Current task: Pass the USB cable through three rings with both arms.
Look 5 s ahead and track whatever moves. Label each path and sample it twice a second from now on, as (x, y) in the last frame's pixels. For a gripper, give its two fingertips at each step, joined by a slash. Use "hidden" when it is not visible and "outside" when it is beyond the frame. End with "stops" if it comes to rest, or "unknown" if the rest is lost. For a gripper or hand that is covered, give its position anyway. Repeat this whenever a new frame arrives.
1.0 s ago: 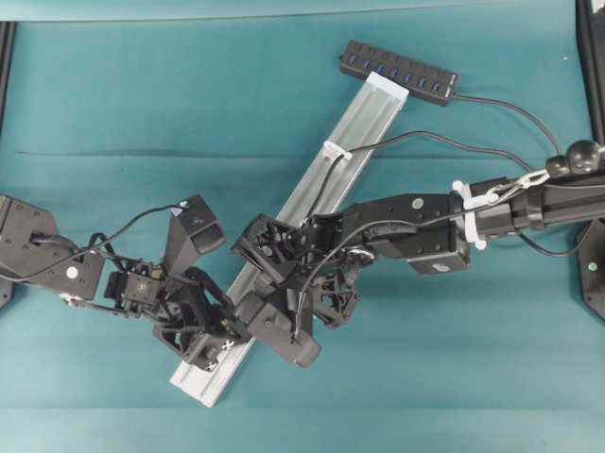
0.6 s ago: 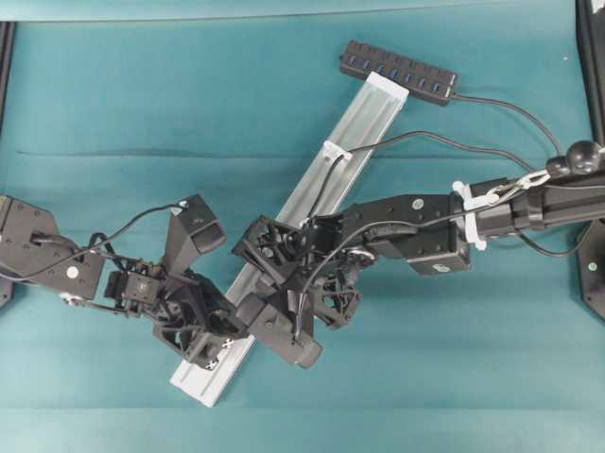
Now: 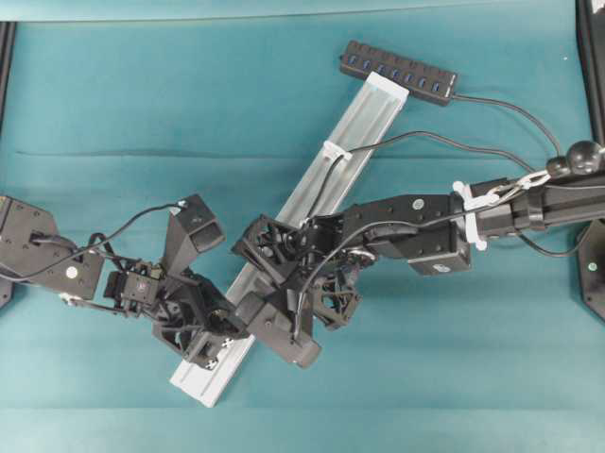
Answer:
black USB cable: (433, 191) (429, 193) (421, 197) (410, 204) (400, 212) (396, 215) stops
robot's left gripper: (250, 324)/(253, 328) (243, 329)/(246, 333) (233, 342)/(236, 346) (225, 350)/(227, 354) (210, 370)/(212, 374) (203, 375)/(205, 379) (203, 375)/(205, 379) (195, 362)/(213, 394) (197, 338)/(212, 381) (200, 281)/(205, 335) (209, 212)/(212, 272)
robot's right gripper: (266, 301)/(253, 290) (285, 310)/(242, 269) (296, 281)/(257, 236) (309, 267)/(272, 220) (327, 226)/(300, 173) (359, 210)/(338, 152) (362, 210)/(344, 151) (361, 216)/(343, 157) (357, 222)/(346, 161) (359, 214)/(352, 149) (384, 205)/(386, 138)

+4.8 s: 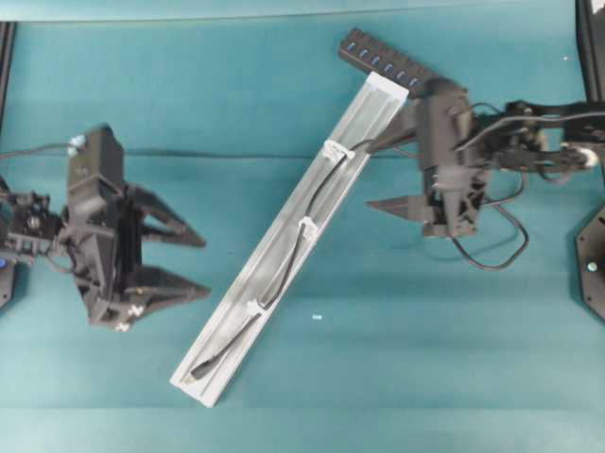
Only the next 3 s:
robot's left gripper: (204, 242)/(208, 300) (206, 181)/(210, 243) (178, 149)/(181, 215) (153, 135)/(155, 205) (148, 132)/(149, 202) (129, 120)/(129, 196) (127, 119)/(126, 195)
robot's right gripper: (372, 207)/(369, 140) (405, 205)/(409, 138) (447, 196)/(454, 128) (473, 202)/(479, 134) (496, 204)/(501, 136) (525, 196)/(530, 133) (544, 183)/(550, 120)

